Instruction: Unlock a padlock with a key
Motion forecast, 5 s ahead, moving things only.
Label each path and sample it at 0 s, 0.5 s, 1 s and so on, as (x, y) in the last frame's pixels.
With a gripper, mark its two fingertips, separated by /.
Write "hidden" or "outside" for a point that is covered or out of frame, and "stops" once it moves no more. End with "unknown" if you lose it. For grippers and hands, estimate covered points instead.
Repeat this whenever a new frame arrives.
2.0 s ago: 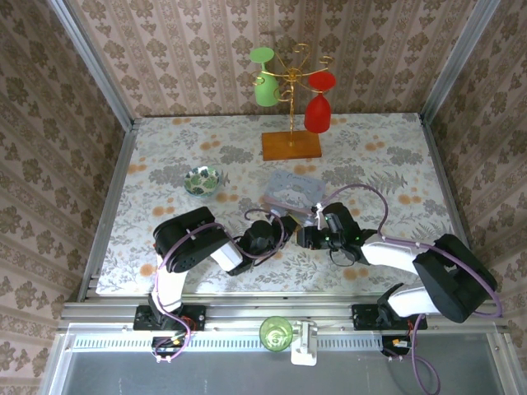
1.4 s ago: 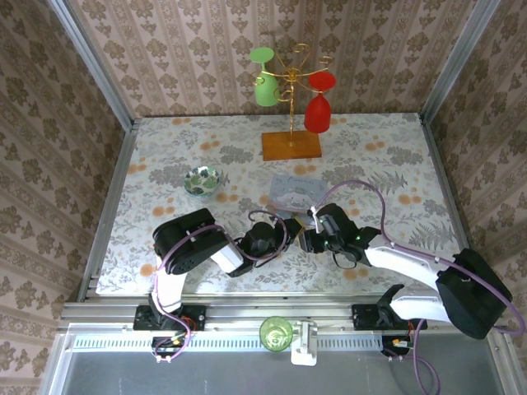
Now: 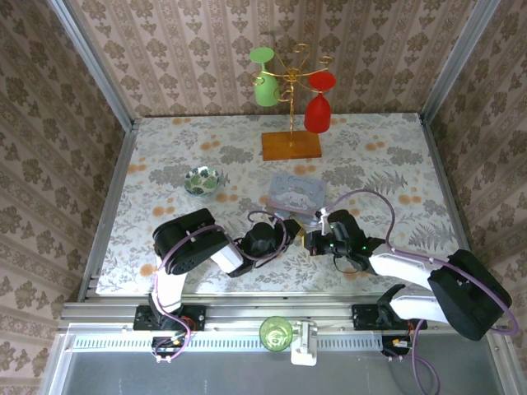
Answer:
brass padlock: (301, 231) (301, 232) (299, 235) (298, 235) (297, 236) (287, 230) (289, 225) (287, 226) (289, 228) hidden hidden
robot's left gripper: (302, 224)/(303, 222) (302, 225)/(303, 223) (298, 228)/(299, 226) (284, 232)/(287, 229) (275, 225)/(281, 222) (253, 188)/(266, 187) (260, 189)/(273, 191) (265, 195)/(276, 196) (268, 202)/(279, 202) (264, 201)/(275, 202) (258, 190)/(271, 191)
robot's right gripper: (303, 239)/(304, 239) (304, 239)/(304, 239) (303, 242)/(303, 243) (305, 241)/(305, 241) (305, 234)/(313, 236) (289, 230)/(300, 226) (292, 234)/(304, 230) (287, 230)/(298, 228) (288, 234)/(296, 232) stops

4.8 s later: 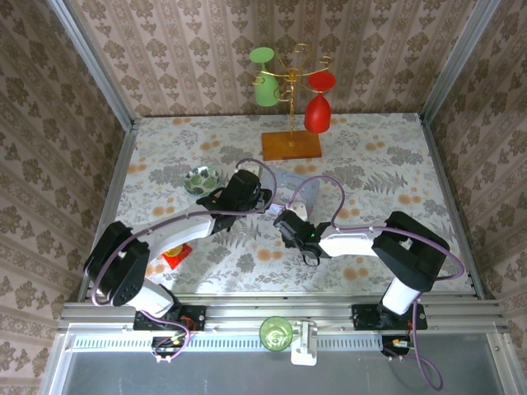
light blue cartoon tin box: (291, 194) (296, 194) (301, 193) (306, 193) (304, 192) (302, 192) (300, 190) (297, 190) (288, 194) (283, 195) (281, 195)
robot's left gripper: (254, 191)/(268, 192) (269, 195)/(277, 196) (278, 206)/(285, 207) (280, 204)/(287, 204) (274, 196)/(287, 198) (296, 190)/(306, 193) (293, 192)/(301, 194) (293, 194)/(301, 196) (272, 189)/(280, 190) (268, 186)/(279, 188) (265, 173)/(279, 176)
robot's right gripper: (289, 231)/(296, 229) (301, 236)/(308, 235) (313, 236)/(320, 237) (314, 226)/(321, 228) (313, 222)/(319, 225) (313, 221)/(319, 224) (315, 214)/(320, 217) (327, 197)/(333, 201) (334, 213)/(342, 214) (334, 239)/(341, 239) (334, 244)/(342, 243)

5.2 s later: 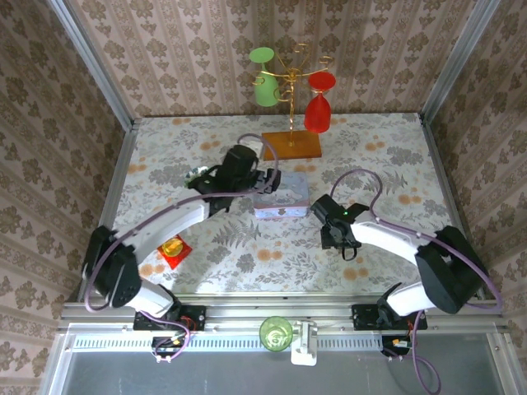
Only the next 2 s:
robot's left gripper: (248, 166)/(274, 170) (158, 198)/(189, 197) (151, 201)/(181, 198) (156, 189)/(186, 187) (158, 186)/(186, 185)
robot's right gripper: (329, 242)/(348, 240) (363, 190)/(394, 196) (365, 189)/(395, 192) (361, 183)/(390, 187) (355, 180)/(384, 181)

